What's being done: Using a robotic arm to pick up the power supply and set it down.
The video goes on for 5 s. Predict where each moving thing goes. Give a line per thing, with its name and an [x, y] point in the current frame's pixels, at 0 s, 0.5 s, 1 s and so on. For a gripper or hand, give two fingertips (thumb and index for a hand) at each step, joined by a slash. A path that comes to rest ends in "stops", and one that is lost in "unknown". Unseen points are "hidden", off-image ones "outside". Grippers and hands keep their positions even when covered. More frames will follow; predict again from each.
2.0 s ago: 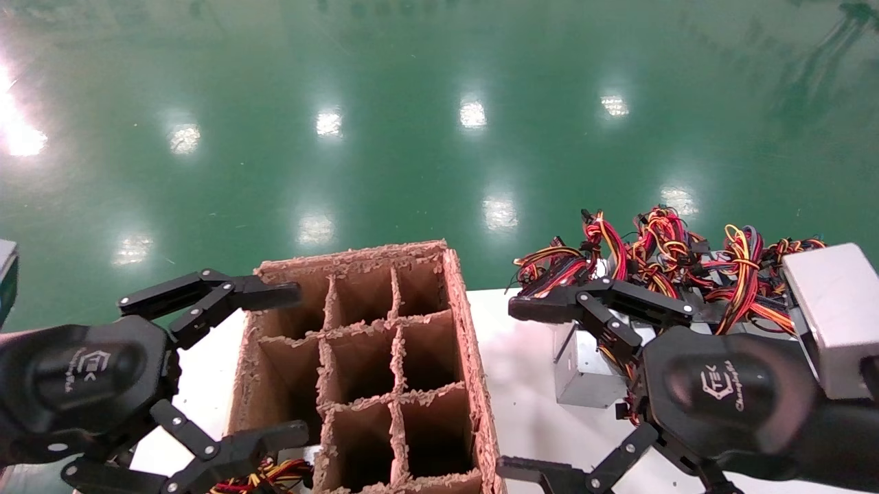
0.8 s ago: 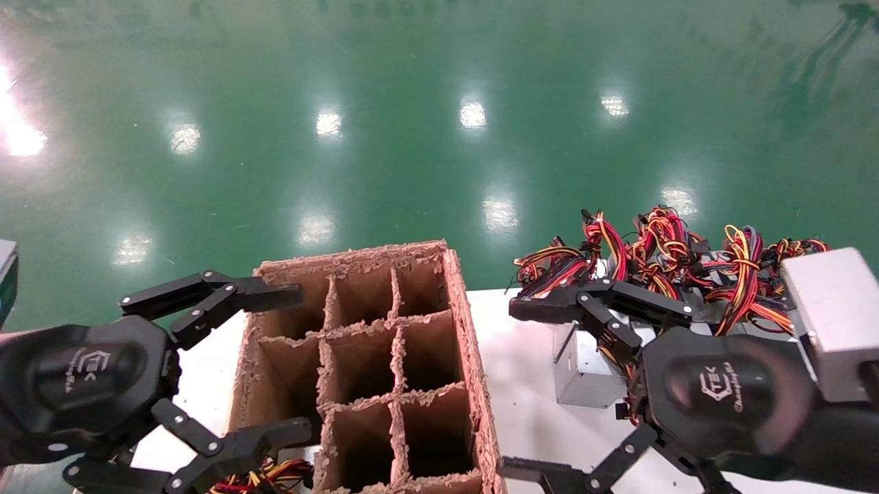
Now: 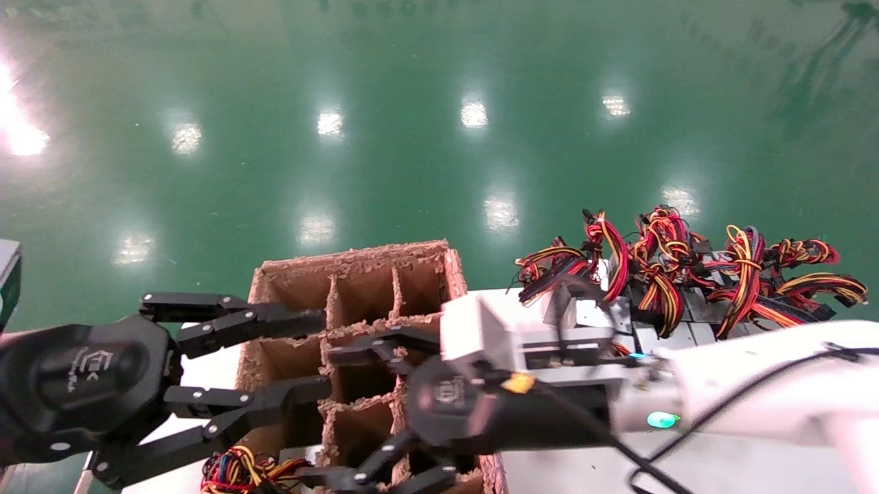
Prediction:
robot's left gripper: [322, 394]/[319, 321] [328, 367]/[327, 343] [328, 358]/[328, 351] stops
robot's right gripper: outside/[329, 397] outside/[238, 453] outside/[218, 479] outside outside outside outside/[193, 488] outside/[172, 489] outside outside outside/[185, 467]

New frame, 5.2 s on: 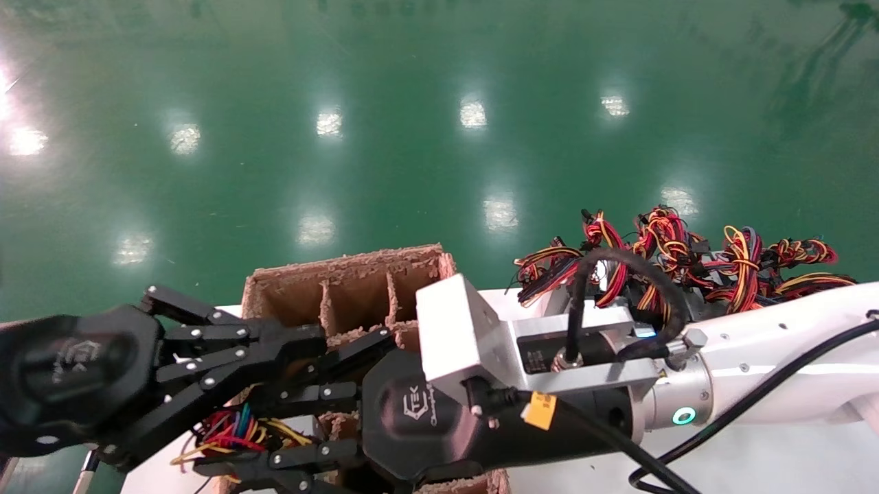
grey power supply with colored cables: [272, 462] [283, 478] [282, 469] [409, 394] [539, 313] [689, 268] [835, 297] [855, 426] [845, 426] [811, 398] [795, 376]
robot's right gripper: outside/[200, 480] outside outside/[184, 465] [354, 296]/[352, 251] [636, 121]/[628, 99] [832, 61]/[830, 52] outside outside outside outside [863, 278]/[871, 279]

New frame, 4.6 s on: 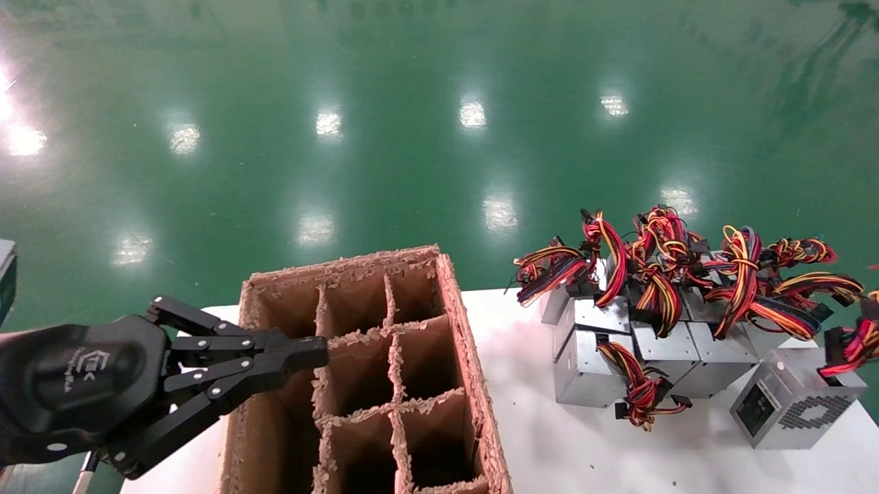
grey power supply with colored cables: [803, 392] [793, 372] [787, 367] [784, 365] [782, 368] [778, 368] stops
hand on the left: outside outside outside outside outside [207, 11]/[219, 25] [267, 25]/[279, 48] [284, 27]/[297, 43] [271, 36]/[284, 49] [260, 44]/[272, 57] [260, 46]/[272, 60]
hand on the right: outside outside outside outside outside outside outside [246, 8]/[261, 30] [221, 8]/[232, 40] [207, 10]/[219, 48] [207, 12]/[218, 48]
robot's left gripper: [328, 358]/[328, 351] [328, 358]/[328, 351] [328, 358]/[328, 351] [328, 358]/[328, 351] [328, 358]/[328, 351] [328, 358]/[328, 351] [328, 358]/[328, 351] [328, 358]/[328, 351] [328, 361]/[328, 349] [326, 379]/[324, 333] [313, 413]/[312, 309]
robot's right gripper: outside [857, 275]/[864, 276] [828, 261]/[835, 261] [815, 270]/[822, 270] [820, 283]/[827, 283] [822, 279]/[835, 280] [821, 259]/[850, 258] [792, 232]/[824, 224] [705, 232]/[726, 209] [624, 273]/[637, 224] [552, 375]/[559, 283]

